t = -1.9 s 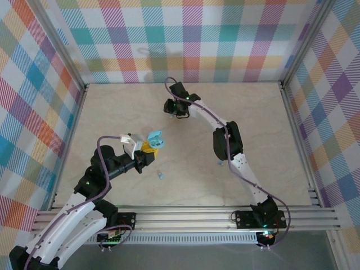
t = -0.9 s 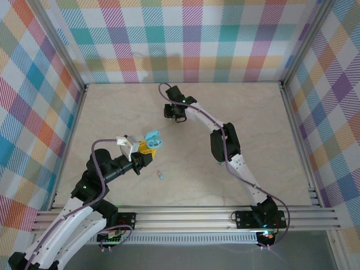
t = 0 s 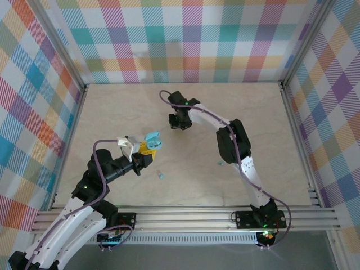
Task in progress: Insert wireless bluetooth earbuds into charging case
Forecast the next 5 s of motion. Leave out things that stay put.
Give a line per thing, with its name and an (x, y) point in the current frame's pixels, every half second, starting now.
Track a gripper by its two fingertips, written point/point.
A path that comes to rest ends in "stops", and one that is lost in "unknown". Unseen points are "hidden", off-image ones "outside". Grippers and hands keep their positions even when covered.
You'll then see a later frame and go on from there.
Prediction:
light blue charging case: (153, 141) (158, 141) (161, 140) (166, 140) (171, 139) (173, 139) (173, 140) (172, 140) (173, 139) (180, 137) (185, 134)
small blue earbud: hidden (200, 144) (205, 153) (205, 153) (205, 153) (205, 153) (205, 153) (204, 153) hidden hidden hidden
robot's left gripper: (151, 147)/(155, 150) (156, 147)/(159, 150) (159, 145)/(162, 149) (159, 145)/(162, 149) (167, 143)/(170, 146) (171, 144)/(173, 148) (170, 144)/(173, 148) (170, 144)/(172, 148) (170, 144)/(173, 147) (177, 142)/(179, 146) (184, 138)/(187, 142)
robot's right gripper: (176, 124)/(178, 124) (199, 141)/(201, 141) (204, 151)/(207, 150) (202, 146)/(210, 144) (206, 147)/(213, 145) (203, 150)/(208, 148) (202, 149)/(207, 148) (203, 149)/(206, 149) (204, 144)/(206, 144) (206, 128)/(207, 128) (205, 123)/(207, 123)

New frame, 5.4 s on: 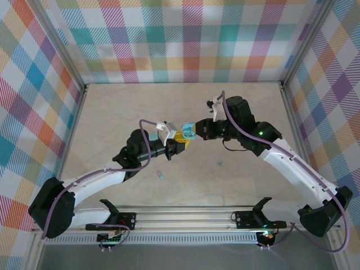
light blue charging case: (189, 132) (190, 132) (190, 132) (190, 132) (190, 132) (190, 132) (191, 130) (191, 131) (191, 135) (193, 138) (195, 142)
robot's left gripper: (186, 135)/(189, 140) (186, 136)/(189, 140) (187, 136)/(190, 141) (187, 136)/(189, 140) (187, 136)/(189, 141) (186, 136)/(189, 140) (188, 138)/(188, 138) (188, 141)/(188, 141) (189, 142)/(189, 142) (192, 147)/(192, 147) (193, 148)/(193, 148)
robot's right gripper: (196, 125)/(197, 124) (188, 124)/(189, 124) (186, 129)/(187, 129) (186, 128)/(187, 128) (186, 129)/(187, 129) (184, 129)/(189, 128) (185, 127)/(190, 127) (184, 129)/(186, 128) (185, 131)/(187, 131) (188, 137)/(190, 137) (190, 140)/(192, 140)

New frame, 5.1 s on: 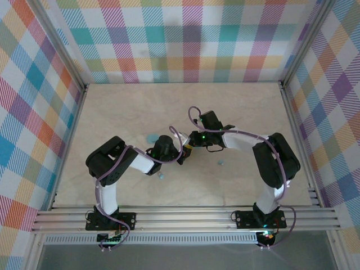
robot's left gripper: (193, 148)/(193, 148) (191, 147)/(191, 147) (188, 144)/(188, 145) (185, 145)/(186, 146) (183, 146)/(184, 147) (182, 147)/(184, 148) (182, 146)/(183, 148) (185, 148)/(187, 151) (192, 153)/(195, 155) (196, 154)/(198, 156) (196, 153)/(197, 155)
robot's right gripper: (191, 140)/(193, 140) (192, 141)/(194, 140) (191, 141)/(193, 141) (190, 142)/(193, 142) (190, 146)/(195, 146) (192, 145)/(197, 144) (192, 138)/(197, 137) (197, 126)/(201, 126) (196, 136)/(200, 135) (198, 138)/(201, 138) (201, 141)/(204, 140)

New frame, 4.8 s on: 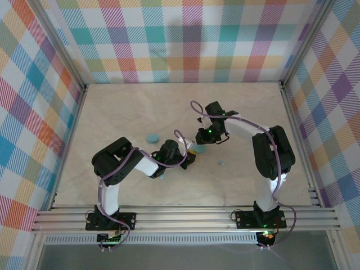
light blue charging case: (152, 138) (152, 138) (152, 138) (152, 138) (152, 138) (152, 138) (151, 140) (155, 145) (168, 144) (180, 144) (182, 144)
robot's left gripper: (196, 154)/(198, 155) (193, 153)/(195, 154) (178, 136)/(184, 140) (132, 139)/(145, 141) (129, 152)/(141, 148) (127, 152)/(139, 148) (126, 152)/(139, 148) (126, 152)/(139, 149) (135, 146)/(145, 147) (163, 137)/(169, 152) (177, 138)/(178, 152)
robot's right gripper: (200, 141)/(203, 141) (204, 140)/(207, 140) (199, 139)/(206, 139) (157, 130)/(164, 125) (157, 140)/(162, 131) (152, 145)/(155, 133) (154, 144)/(155, 136) (157, 148)/(158, 142) (173, 145)/(175, 139) (183, 148)/(185, 141) (186, 150)/(187, 143)

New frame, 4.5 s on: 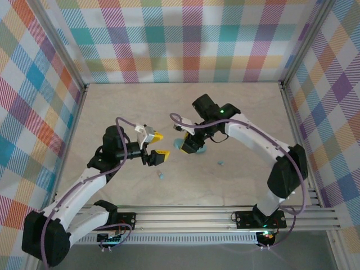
robot's left gripper: (163, 137)/(169, 152) (177, 138)/(178, 152) (179, 137)/(181, 150) (181, 139)/(182, 152) (181, 139)/(183, 151) (182, 144)/(182, 148) (178, 146)/(179, 150) (173, 146)/(175, 150) stops
robot's right gripper: (183, 148)/(185, 141) (186, 150)/(187, 143) (186, 149)/(187, 142) (186, 149)/(187, 141) (186, 148)/(187, 141) (186, 148)/(187, 140) (185, 147)/(188, 134) (185, 144)/(190, 129) (179, 150)/(183, 135) (177, 143)/(182, 129) (179, 133)/(186, 119)

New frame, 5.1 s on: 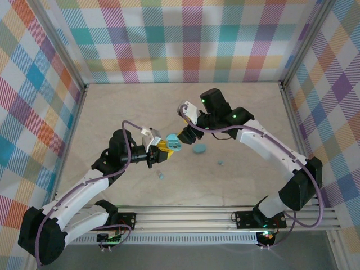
light blue charging case: (174, 142) (172, 141) (167, 141) (166, 143) (166, 143) (166, 143) stops
robot's left gripper: (171, 147)/(172, 150) (168, 145)/(170, 149) (165, 146)/(167, 149) (164, 147)/(166, 150) (164, 148)/(166, 151) (163, 148)/(165, 151) (163, 148)/(165, 151) (163, 148)/(165, 152) stops
robot's right gripper: (179, 133)/(186, 119) (184, 130)/(193, 118) (214, 121)/(232, 120) (226, 158)/(234, 159) (219, 159)/(228, 160) (216, 160)/(224, 161) (211, 162)/(218, 164) (211, 160)/(218, 161) (210, 160)/(216, 160) (211, 159)/(218, 159) (210, 162)/(217, 162)

